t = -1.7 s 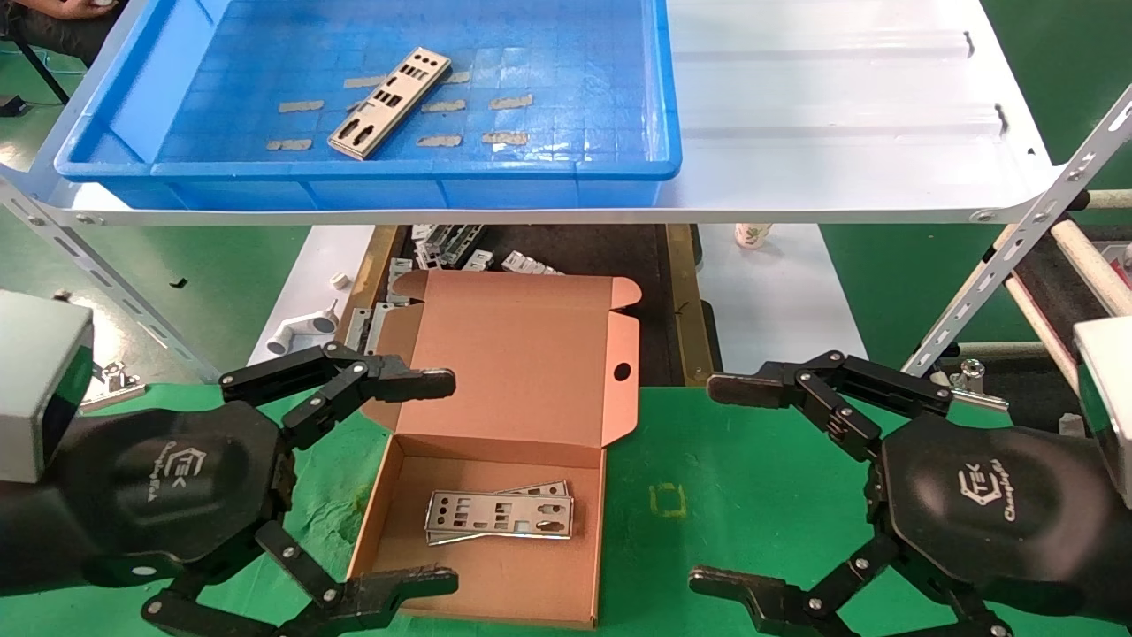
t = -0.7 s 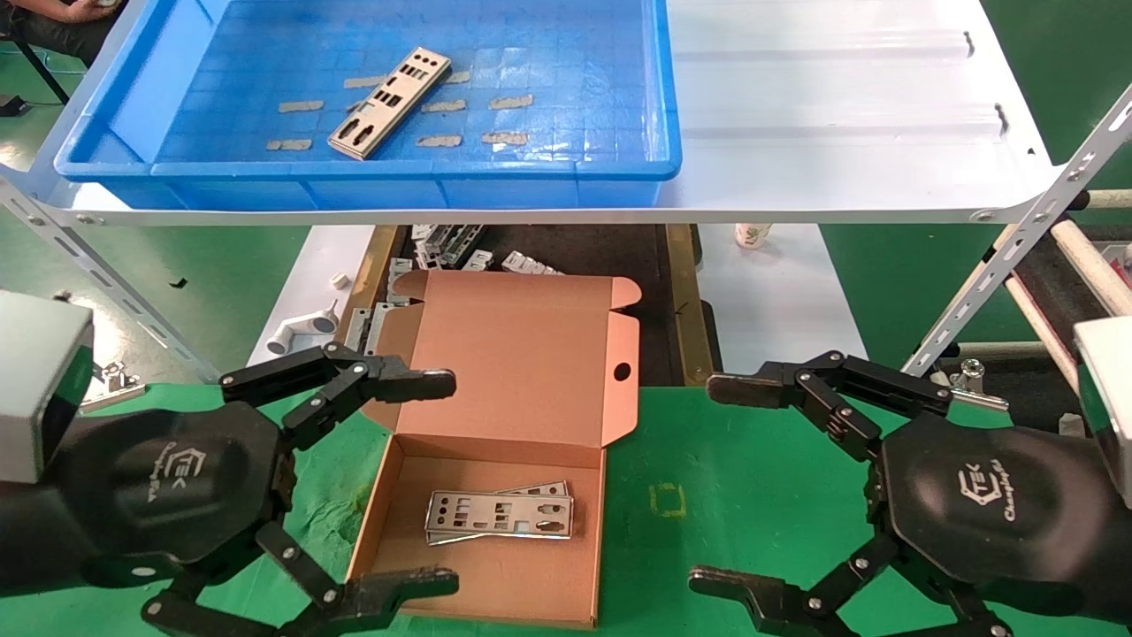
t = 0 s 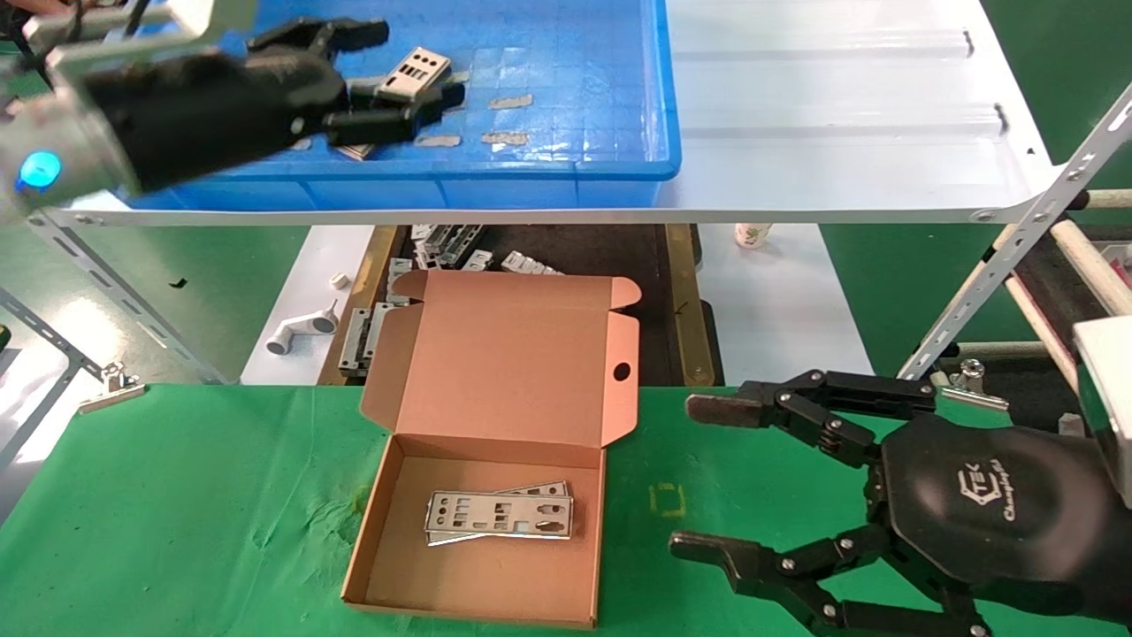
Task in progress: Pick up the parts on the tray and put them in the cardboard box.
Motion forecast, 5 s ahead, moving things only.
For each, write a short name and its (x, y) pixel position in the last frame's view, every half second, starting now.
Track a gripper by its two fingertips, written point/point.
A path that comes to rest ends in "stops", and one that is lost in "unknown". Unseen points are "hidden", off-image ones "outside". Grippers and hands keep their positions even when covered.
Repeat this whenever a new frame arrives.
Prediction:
metal I/O shield plate: (389, 101) (389, 101) (389, 101) (389, 101) (390, 100) (390, 93) (386, 64) (406, 41) (455, 203) (483, 377) (492, 474)
left gripper: (387, 32)/(463, 94) (373, 46)/(444, 103) (365, 59)/(435, 111) (368, 71)/(434, 117) (378, 79)/(430, 113) (385, 75)/(420, 97) (381, 44)/(416, 65) (403, 16)/(437, 42) (446, 168)/(457, 223) (480, 341)/(476, 406) (507, 448)/(502, 500)
right gripper: (688, 407)/(670, 543) (675, 440)/(667, 500) (669, 457)/(666, 480) stops

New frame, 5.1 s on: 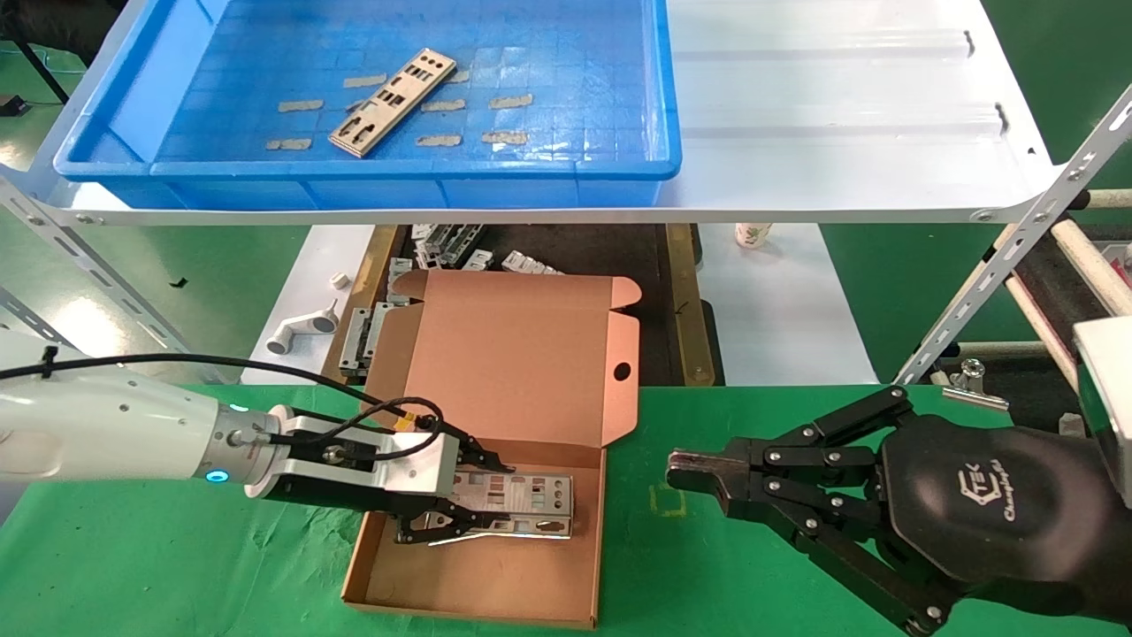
metal I/O shield plate: (493, 494) (493, 507) (493, 519) stops
left gripper: (513, 469)/(508, 518) (515, 438)/(509, 516) (518, 408)/(511, 514) (516, 390)/(517, 514) (503, 374)/(514, 510) (484, 367)/(496, 522) (460, 382)/(463, 575) stops
right gripper: (669, 462)/(667, 476) (669, 462)/(667, 476) (669, 462)/(667, 476) (670, 451)/(664, 485) (680, 419)/(666, 525) (698, 395)/(681, 563) (708, 388)/(689, 577) stops

